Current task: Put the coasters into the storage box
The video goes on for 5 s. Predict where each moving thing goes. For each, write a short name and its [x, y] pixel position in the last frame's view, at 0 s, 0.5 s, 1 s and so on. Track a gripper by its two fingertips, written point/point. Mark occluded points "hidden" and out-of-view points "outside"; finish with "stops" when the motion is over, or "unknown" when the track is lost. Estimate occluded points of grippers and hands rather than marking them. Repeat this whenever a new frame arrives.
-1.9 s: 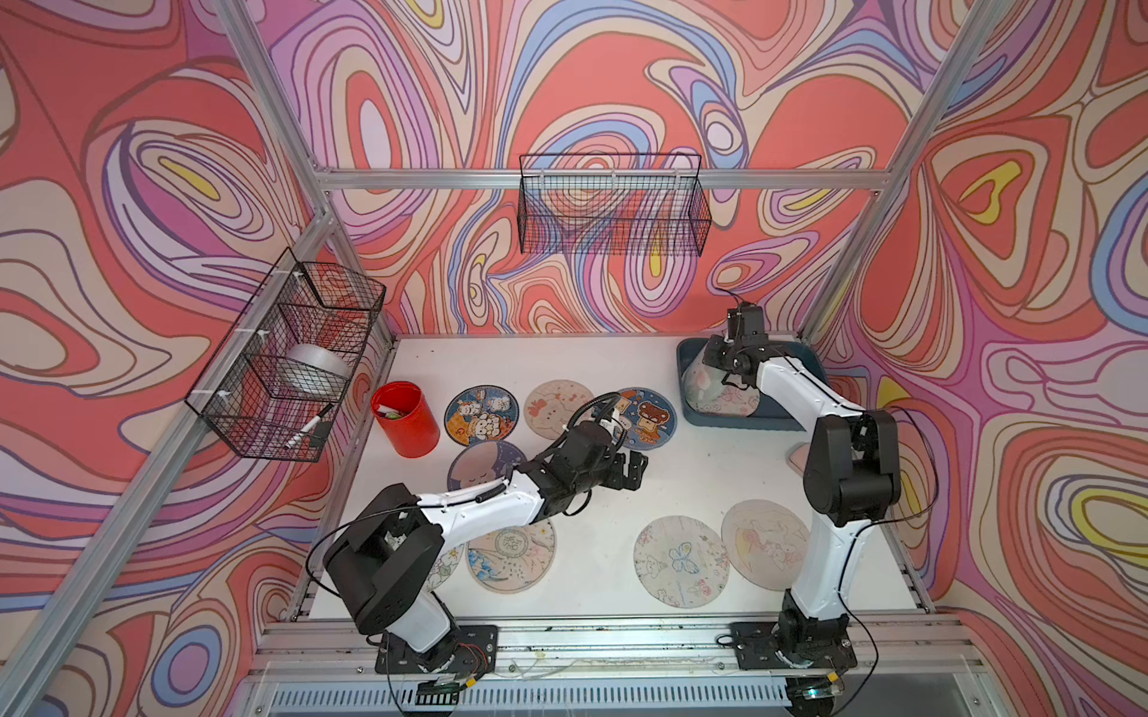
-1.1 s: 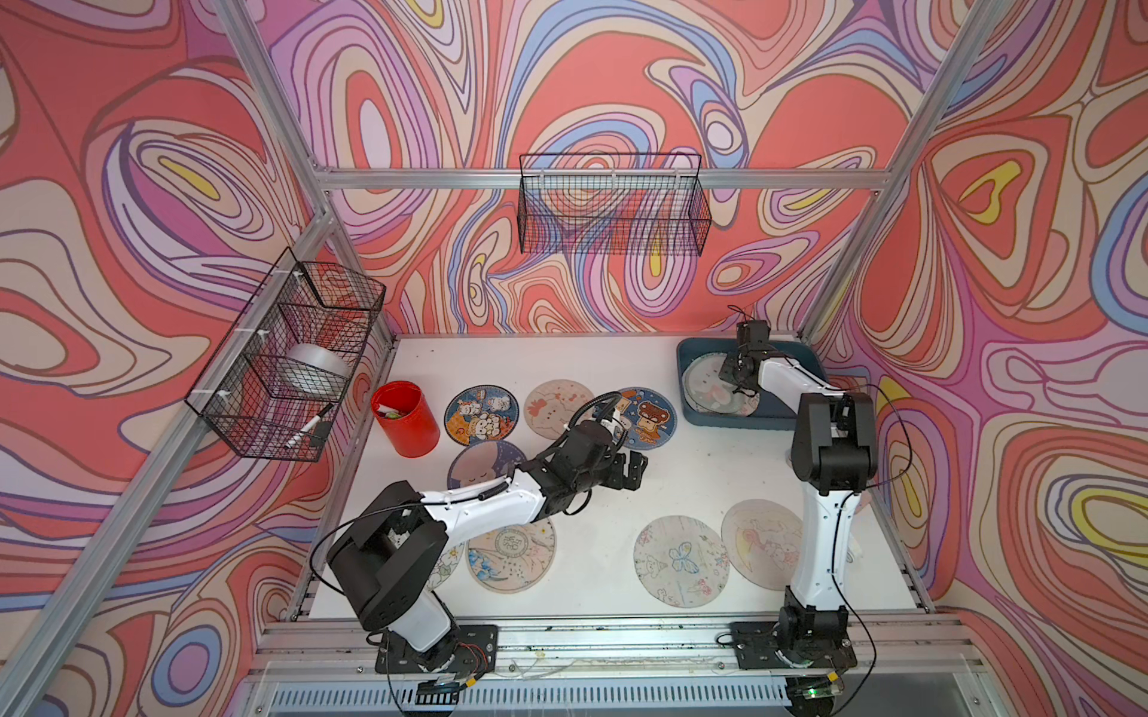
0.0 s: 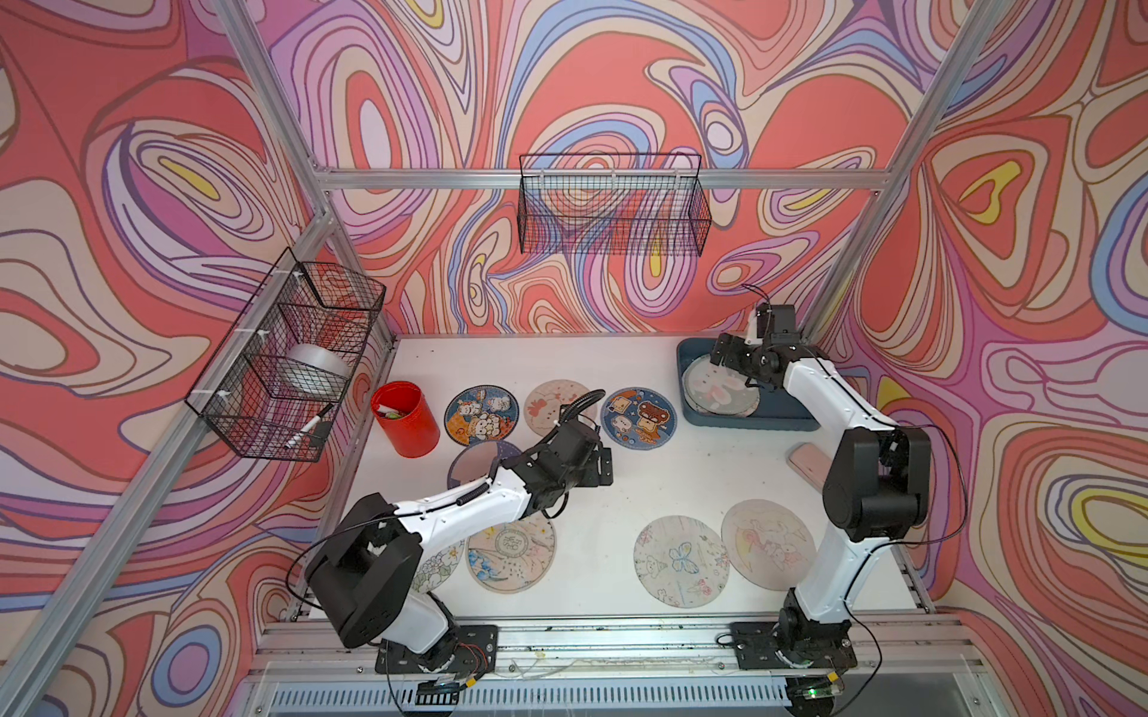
beige coaster with multicoloured doodles: [511, 552] [511, 552] [511, 552] [511, 552] [511, 552] [511, 552] [510, 551] [540, 519] [569, 488] [584, 474] [604, 461]
robot's left gripper: [566, 460]/[609, 459] [519, 494]/[564, 486] [500, 516]/[545, 503] [505, 523]/[549, 511] [512, 523]/[555, 512] [520, 523]/[547, 517] [528, 521]/[530, 520] [552, 493]/[553, 493] [584, 453]/[585, 453] [594, 444]/[595, 443] [600, 428]/[601, 427]
robot's right gripper: [711, 351]/[746, 364] [632, 379]/[661, 378] [581, 430]/[605, 426] [581, 434]/[606, 431] [589, 437]/[615, 433] [595, 433]/[621, 428] [596, 435]/[623, 429] [602, 443]/[629, 435] [613, 455]/[638, 444] [602, 463]/[625, 453] [593, 465]/[612, 459]

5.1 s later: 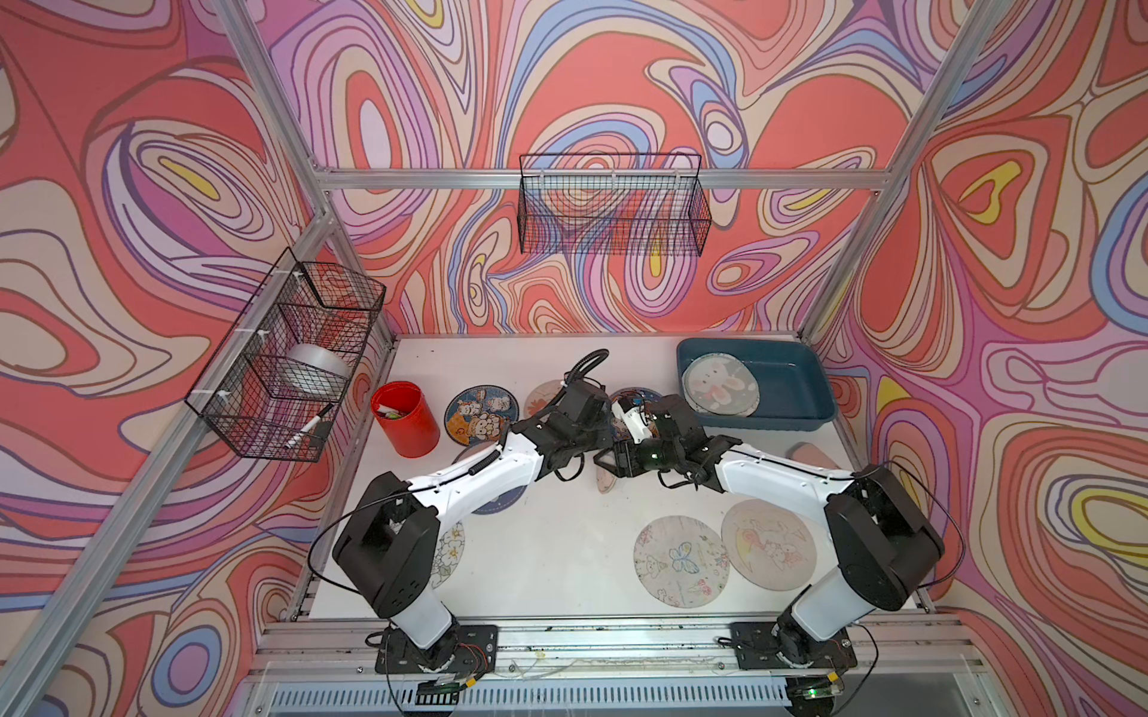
beige coaster with multicoloured doodles: [608, 459] [618, 447] [636, 404] [705, 365] [714, 369] [718, 377] stops
robot's left gripper: [601, 427]/[602, 427] [595, 428]/[608, 425] [567, 432]/[608, 425] [563, 439]/[603, 435] [566, 449]/[606, 446] [567, 453]/[607, 450] [568, 457]/[610, 455] [576, 457]/[617, 456] [599, 473]/[641, 482] [617, 499]/[658, 520] [627, 513]/[665, 541]
robot's right gripper: [595, 460]/[609, 455] [609, 447]/[610, 446] [640, 403]/[641, 403] [701, 355]/[702, 356] [707, 357]/[708, 357] [729, 375]/[730, 375] [726, 386]/[747, 396] [743, 371]/[773, 384] [733, 414]/[763, 429] [730, 427]/[759, 443] [729, 430]/[758, 446]

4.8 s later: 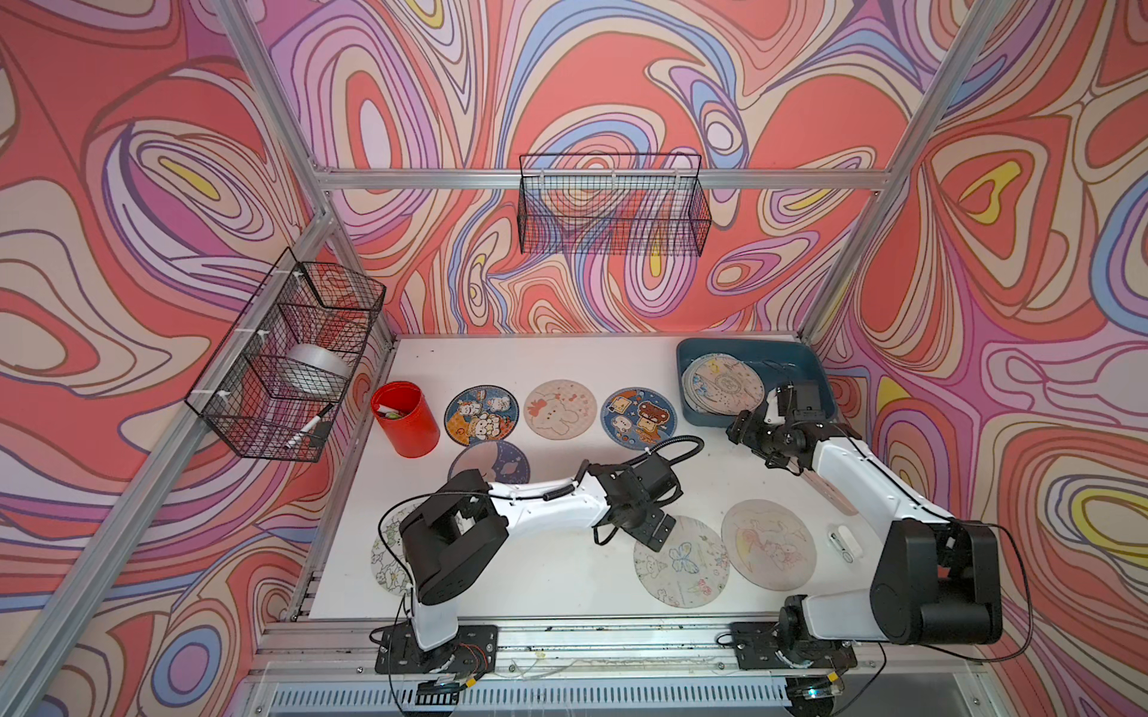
pale butterfly coaster: [682, 561] [682, 561] [682, 561] [682, 561] [683, 561] [655, 530] [644, 503] [652, 485] [643, 466] [633, 453] [630, 446]
robot's left gripper: [623, 508]/[663, 534] [632, 517]/[669, 547] [633, 528]/[666, 558] [644, 538]/[667, 559] [662, 553]/[663, 554] [641, 527]/[642, 528] [637, 489]/[638, 490] [645, 481]/[646, 482] [638, 463]/[639, 464] [624, 448]/[625, 448] [613, 433]/[622, 438]
robot's right gripper: [729, 431]/[758, 447] [729, 430]/[758, 446] [728, 434]/[758, 449] [730, 429]/[760, 444] [731, 427]/[761, 442] [727, 430]/[757, 445] [711, 428]/[737, 440] [681, 424]/[701, 430] [646, 424]/[665, 425] [631, 426]/[646, 425] [638, 415]/[639, 415]

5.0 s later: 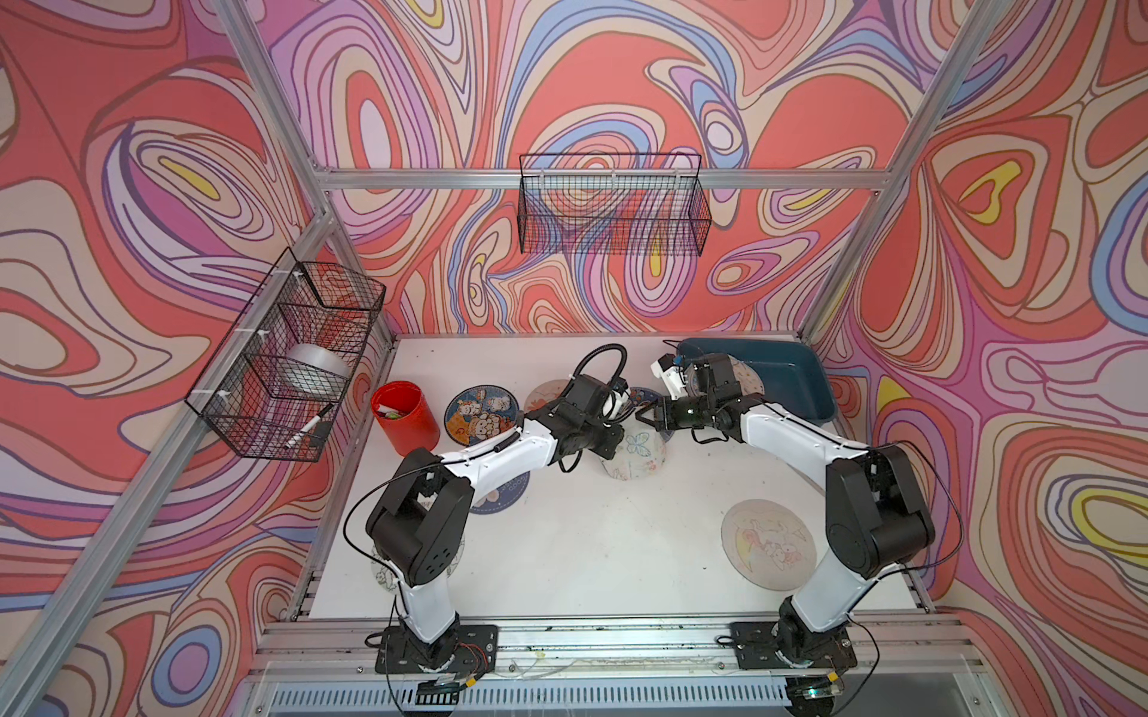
pale butterfly coaster: [630, 446] [660, 416] [728, 382] stops
robot's left gripper: [613, 433]/[622, 438] [589, 427]/[618, 439] [584, 434]/[614, 445] [581, 440]/[611, 450] [583, 441]/[613, 452] [583, 442]/[614, 452] [583, 443]/[613, 454] [581, 446]/[612, 457] [577, 445]/[609, 454] [560, 448]/[594, 455] [559, 451]/[594, 455]
robot's right gripper: [638, 415]/[639, 415] [665, 380]/[666, 380] [729, 346]/[730, 347] [724, 350]/[725, 351] [738, 358]/[739, 358] [757, 372]/[762, 374] [740, 365]/[767, 375] [751, 346]/[783, 358] [707, 355]/[738, 363] [633, 374]/[663, 372] [610, 414]/[638, 410]

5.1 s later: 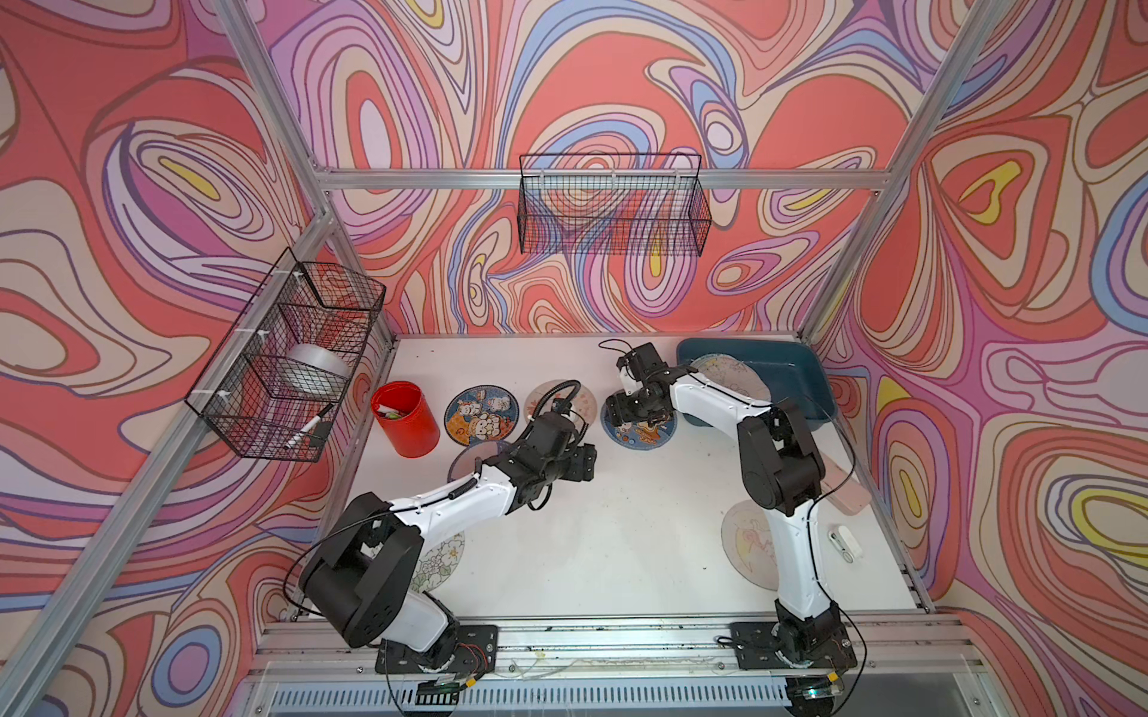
blue cartoon coaster: [639, 418] [639, 418] [639, 418] [640, 418] [643, 417] [645, 404] [669, 377] [744, 367] [756, 379] [744, 388] [739, 389]
robot's right gripper: [607, 418]/[634, 413] [601, 428]/[629, 420] [603, 428]/[631, 420] [609, 428]/[629, 421] [621, 423]/[622, 423] [627, 402]/[628, 402] [680, 364]/[682, 364] [762, 349]/[764, 349] [760, 369]/[761, 370] [718, 388]/[722, 389] [705, 375]/[726, 382]

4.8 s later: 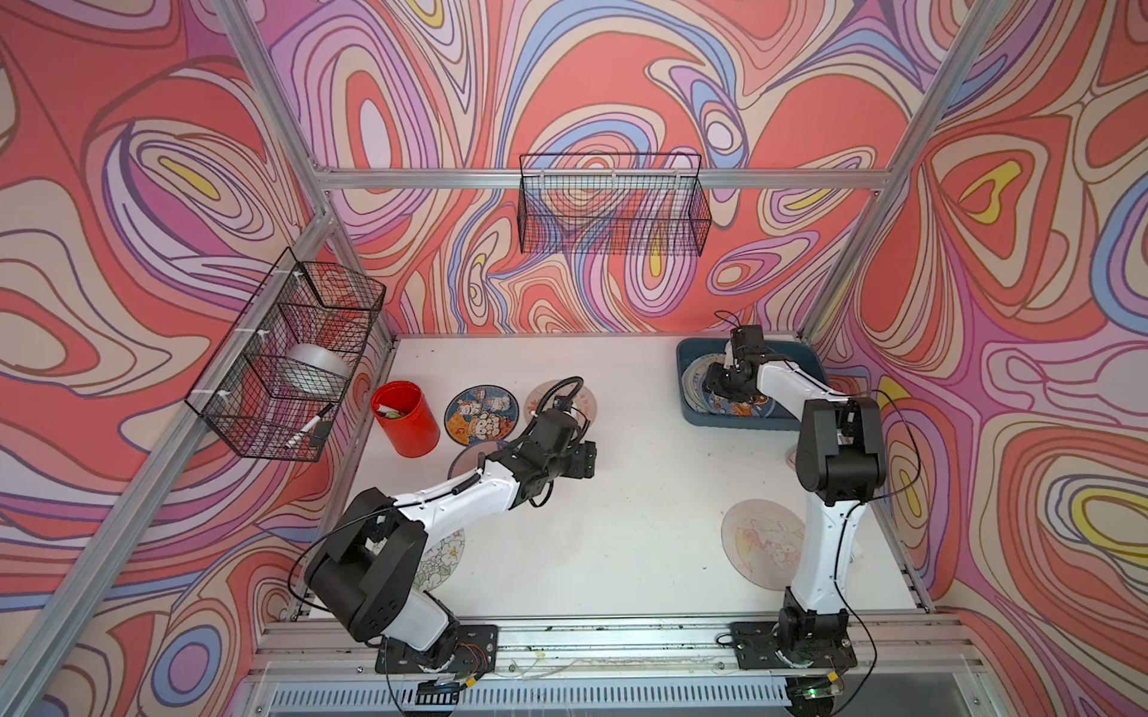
pink patterned coaster: [560, 409] [560, 409] [560, 409] [560, 409] [560, 409] [558, 407] [563, 405] [608, 353] [701, 351] [713, 366] [719, 381]
robot's left gripper: [561, 448]/[595, 452] [554, 441]/[589, 443] [533, 437]/[566, 430] [535, 428]/[566, 421] [535, 430]/[565, 421] [537, 428]/[566, 418] [538, 428]/[567, 419] [544, 438]/[574, 432] [549, 443]/[582, 441] [542, 450]/[575, 448] [533, 458]/[566, 456]
robot's right gripper: [705, 384]/[724, 391] [676, 361]/[699, 366] [608, 391]/[628, 393] [595, 401]/[613, 405] [582, 402]/[600, 406] [571, 407]/[583, 410] [582, 410]/[583, 410] [620, 363]/[621, 363] [706, 361]/[707, 362] [726, 373]/[727, 374] [738, 401]/[739, 401]

